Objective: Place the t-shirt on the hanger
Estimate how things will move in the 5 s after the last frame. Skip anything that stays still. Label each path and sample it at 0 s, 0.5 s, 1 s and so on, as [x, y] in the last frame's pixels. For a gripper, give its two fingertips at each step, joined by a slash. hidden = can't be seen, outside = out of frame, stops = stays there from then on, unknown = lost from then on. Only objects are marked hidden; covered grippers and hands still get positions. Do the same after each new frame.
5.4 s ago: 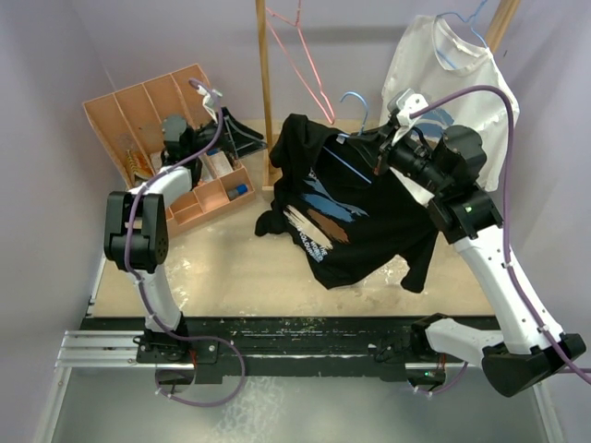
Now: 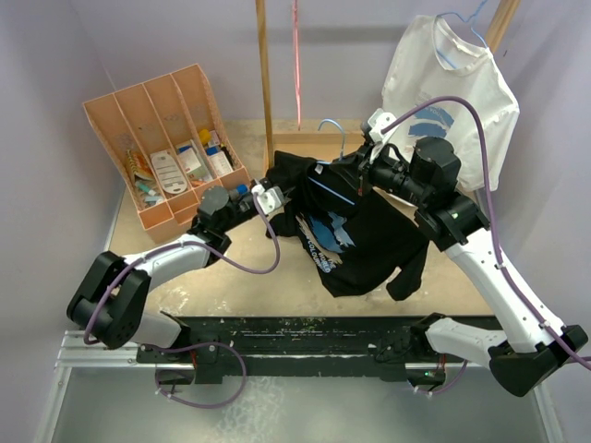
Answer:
blue wire hanger: [332, 170] [332, 172] [332, 174] [332, 177] [332, 179] [332, 181] [331, 184] [331, 186] [331, 188] stops
robot's left gripper: [291, 178]/[295, 185] [292, 178]/[292, 178] [283, 149]/[283, 149] [291, 159]/[291, 159] [295, 150]/[295, 150] [295, 150]/[295, 150] [295, 146]/[295, 146] [296, 146]/[296, 146] [296, 146]/[296, 146] [285, 129]/[299, 154] [296, 163]/[295, 198]
robot's right gripper: [331, 162]/[331, 162] [333, 163]/[333, 163] [333, 172]/[333, 172] [334, 172]/[334, 172] [334, 173]/[334, 173] [331, 181]/[331, 181] [340, 191]/[340, 191] [337, 178]/[337, 178] [337, 178]/[337, 178] [342, 185]/[342, 184] [330, 183]/[331, 183]

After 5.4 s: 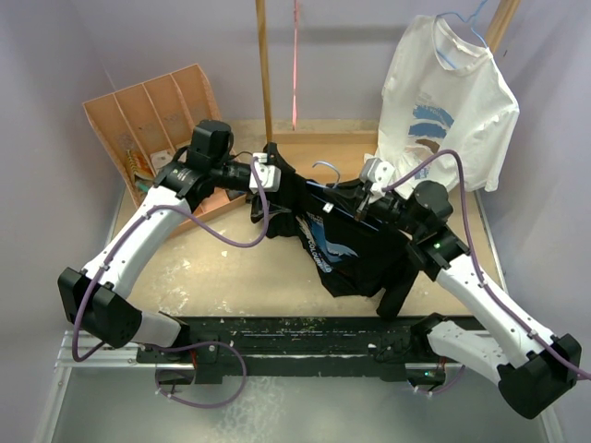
black printed t-shirt: [344, 231] [340, 231] [337, 231] [334, 231] [330, 232] [327, 232] [324, 232] [321, 232] [323, 232] [337, 231] [350, 229]
blue wire hanger: [331, 195] [327, 194] [324, 194] [320, 194] [317, 194] [314, 194] [310, 193] [307, 193] [313, 189] [338, 178] [362, 167]
robot's left gripper: [295, 172]/[292, 209] [297, 171]/[293, 207] [301, 191]/[301, 191] [293, 181]/[293, 181] [278, 179]/[278, 179] [273, 186]/[273, 186] [269, 192]/[269, 192] [266, 194]/[266, 194] [270, 169]/[268, 199] [239, 120]/[250, 154] [214, 111]/[229, 133]
robot's right gripper: [325, 187]/[325, 187] [322, 195]/[322, 195] [324, 190]/[325, 190] [323, 197]/[334, 177] [341, 191]/[360, 163] [350, 190]/[368, 161] [352, 216]/[363, 185] [348, 220]/[357, 196] [358, 210]/[358, 209] [378, 200]/[379, 199] [397, 212]/[397, 212]

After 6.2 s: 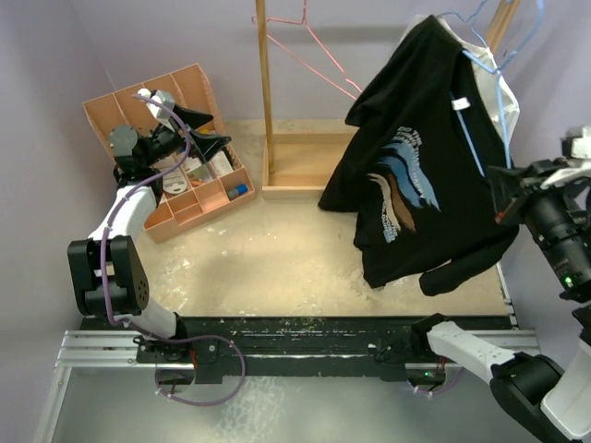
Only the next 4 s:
black printed t-shirt: [428, 166] [457, 198] [412, 157] [407, 137] [410, 121] [407, 126] [406, 130] stops
blue wire hanger: [482, 92] [508, 100] [426, 74] [421, 52] [433, 29] [427, 38] [426, 43] stops
pink wire hanger: [310, 48] [295, 55] [292, 57] [297, 54] [294, 54] [294, 54] [294, 53] [291, 52] [288, 52]
robot's left gripper: [212, 115]/[229, 135] [212, 115]/[229, 135] [214, 120]/[230, 139] [215, 122]/[231, 142] [221, 126]/[235, 145] [224, 128]/[238, 147] [226, 135]/[240, 154] [234, 149]/[250, 165] [243, 164]/[260, 182]
robot's right gripper: [492, 162]/[493, 162] [508, 170]/[509, 170] [433, 127]/[433, 127] [432, 92]/[433, 92] [441, 67]/[442, 66] [436, 73]/[437, 73] [424, 91]/[435, 91] [427, 110]/[469, 109] [418, 162]/[456, 164]

